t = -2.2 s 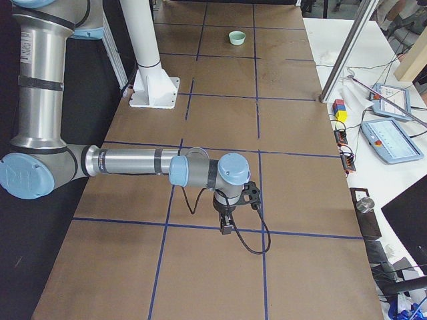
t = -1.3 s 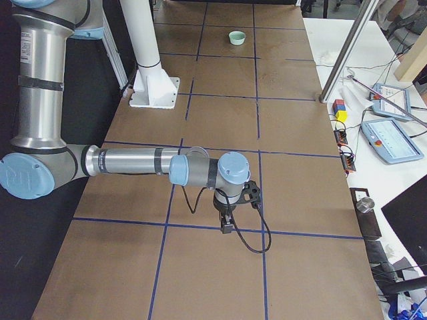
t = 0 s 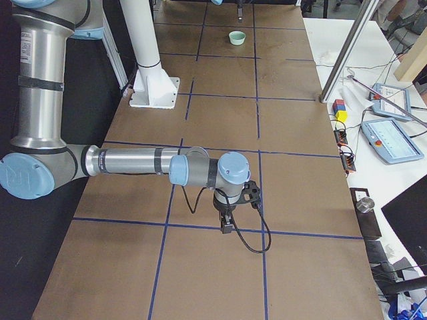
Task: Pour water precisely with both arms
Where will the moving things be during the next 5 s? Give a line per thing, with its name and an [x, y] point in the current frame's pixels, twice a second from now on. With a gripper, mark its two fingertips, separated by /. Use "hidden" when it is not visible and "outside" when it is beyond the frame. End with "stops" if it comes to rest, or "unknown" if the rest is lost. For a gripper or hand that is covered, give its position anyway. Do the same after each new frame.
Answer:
pale green bowl: [237, 38] [237, 38] [237, 38] [238, 39] [238, 39] [245, 43] [247, 58] [246, 75] [245, 82] [243, 88] [242, 93]
robot's left gripper: [241, 18]/[241, 22] [236, 27]/[238, 31] [237, 31]/[238, 35] [237, 34]/[238, 35] [238, 35]/[238, 35] [245, 37]/[245, 37] [247, 54]/[247, 54] [243, 77]/[243, 77] [240, 88]/[241, 88] stops

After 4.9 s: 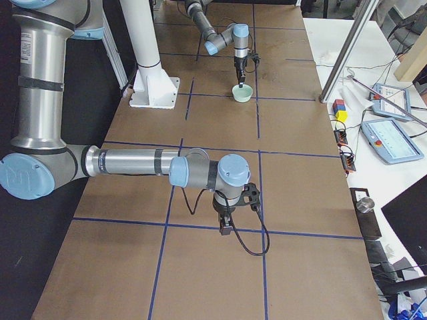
robot's left gripper: [240, 87]/[241, 88] [242, 77]/[244, 82] [240, 54]/[241, 61] [240, 34]/[238, 42] stops
robot's right gripper: [218, 207]/[222, 230] [219, 206]/[223, 229] [226, 197]/[230, 219] [232, 176]/[236, 198] [233, 148]/[234, 167] [228, 146]/[228, 163] [224, 151]/[223, 166] [226, 162]/[224, 177] [231, 167]/[227, 182] [234, 168]/[231, 183] [237, 169]/[234, 183]

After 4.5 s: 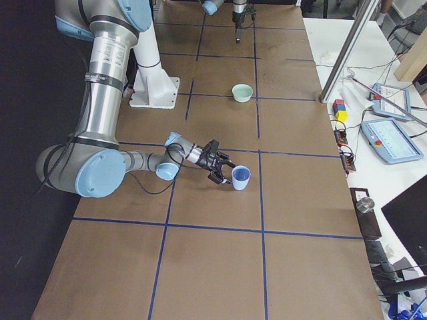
light blue cup: [241, 177] [241, 178] [242, 178] [242, 178] [242, 179] [242, 179] [243, 179] [244, 179] [244, 180] [245, 176] [247, 160]
robot's right gripper: [235, 168]/[231, 183] [237, 169]/[234, 183] [238, 170]/[235, 184] [239, 171]/[235, 185] [240, 172]/[236, 187] [242, 174]/[238, 189] [245, 173]/[240, 187] [246, 174]/[242, 188] [248, 177]/[244, 189] [248, 176]/[244, 188] [250, 168]/[248, 178]

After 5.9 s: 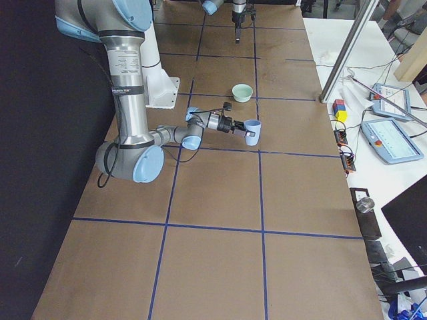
light blue cup: [252, 132] [250, 119] [248, 106] [247, 92] stops
robot's right gripper: [254, 131]/[255, 136] [252, 109]/[254, 111] [250, 100]/[252, 99] [247, 95]/[249, 92] [246, 92]/[248, 87] [246, 93]/[248, 86] [246, 94]/[249, 86] [246, 94]/[249, 86] [246, 92]/[249, 85] [247, 87]/[250, 83] [248, 85]/[250, 87]

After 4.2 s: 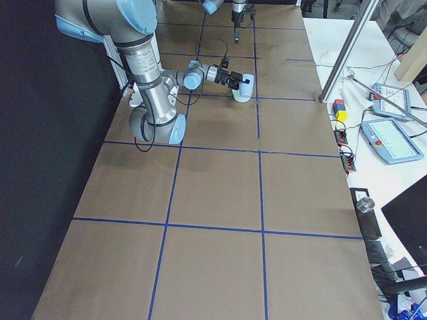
light blue cup: [246, 85] [247, 88] [247, 90] [246, 108] [243, 134] [244, 158] [244, 172] [243, 181] stops
robot's right gripper: [247, 90]/[249, 84] [248, 86]/[250, 84] [248, 87]/[250, 91] [248, 104]/[248, 113] [245, 131]/[245, 142] [247, 155]/[246, 168] [246, 172]/[245, 185] [245, 178]/[244, 191] stops

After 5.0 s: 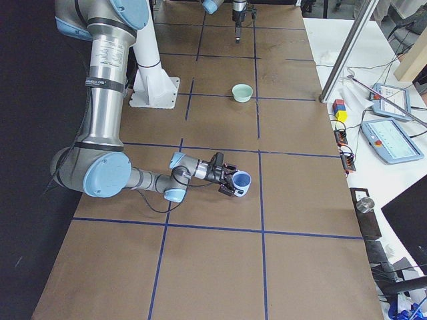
robot's left gripper: [238, 37]/[238, 44] [238, 37]/[238, 44] [238, 37]/[238, 43] [238, 37]/[238, 43] [238, 37]/[238, 44] [238, 37]/[238, 44] [238, 37]/[238, 43] [238, 38]/[238, 45] [236, 49]/[236, 56] [238, 60]/[240, 68] [242, 70]/[244, 78]
robot's right gripper: [244, 177]/[243, 192] [244, 177]/[243, 193] [243, 178]/[242, 195] [243, 172]/[242, 189] [244, 167]/[243, 184] [245, 161]/[245, 177] [256, 166]/[257, 184] [266, 177]/[269, 196] [260, 189]/[265, 211] [247, 203]/[252, 227] [244, 204]/[248, 228]

